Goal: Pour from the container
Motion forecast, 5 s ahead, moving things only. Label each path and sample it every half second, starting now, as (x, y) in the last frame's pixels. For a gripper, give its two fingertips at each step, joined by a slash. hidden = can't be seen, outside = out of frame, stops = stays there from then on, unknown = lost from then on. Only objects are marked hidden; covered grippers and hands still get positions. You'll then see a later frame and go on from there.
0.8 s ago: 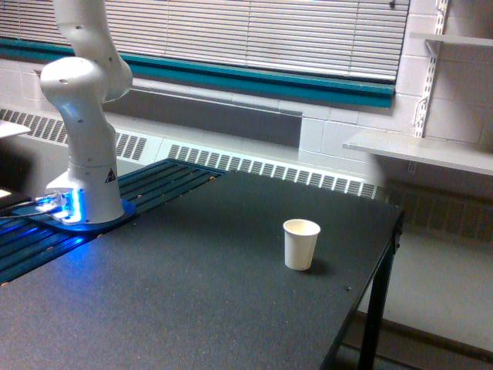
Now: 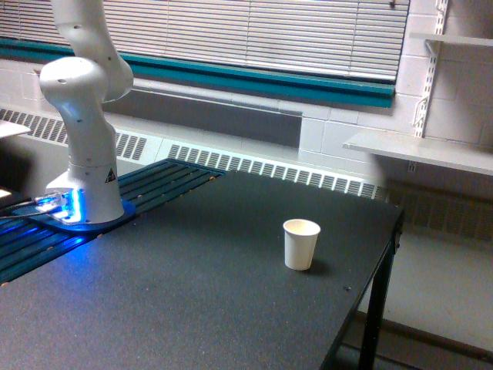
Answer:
clear plastic cup: hidden (391, 2) (367, 52) (340, 92) (315, 129) (297, 157) (286, 177) (280, 190) (278, 197) (275, 204) (280, 204)
small colorful beads: hidden (380, 13) (354, 71) (327, 109) (302, 146) (284, 173) (272, 192) (265, 202) (264, 208) (262, 214) (266, 213)
gripper: outside (394, 2)/(393, 3) (366, 62)/(366, 62) (336, 104)/(336, 103) (311, 138)/(311, 138) (293, 165)/(293, 165) (283, 186)/(283, 185) (275, 197)/(275, 197) (275, 202)/(275, 202) (272, 208)/(272, 207) (276, 209)/(275, 209)

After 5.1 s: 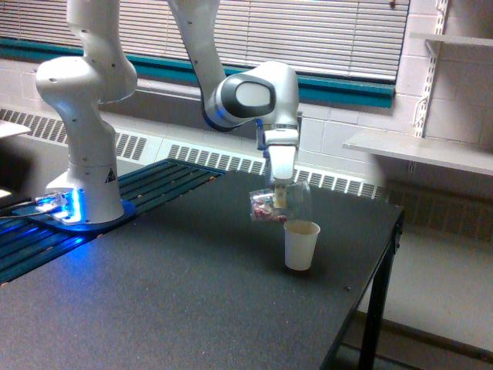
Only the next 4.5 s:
clear plastic cup: (282, 203) (290, 202) (287, 199) (287, 198) (287, 199) (284, 202) (283, 201) (287, 198) stops
white paper cup: (300, 244) (300, 244) (300, 244) (300, 244) (301, 243) (308, 243) (320, 247) stops
small colorful beads: (267, 213) (273, 210) (271, 208) (272, 207) (274, 208) (282, 216) (301, 229) (313, 251) hidden hidden
gripper: (278, 208)/(278, 208) (285, 206)/(284, 206) (284, 204)/(283, 204) (282, 201)/(281, 201) (285, 203)/(283, 203) (281, 206)/(279, 206) (278, 204)/(277, 204) (281, 202)/(280, 202) (287, 201)/(286, 201) (283, 198)/(282, 198)

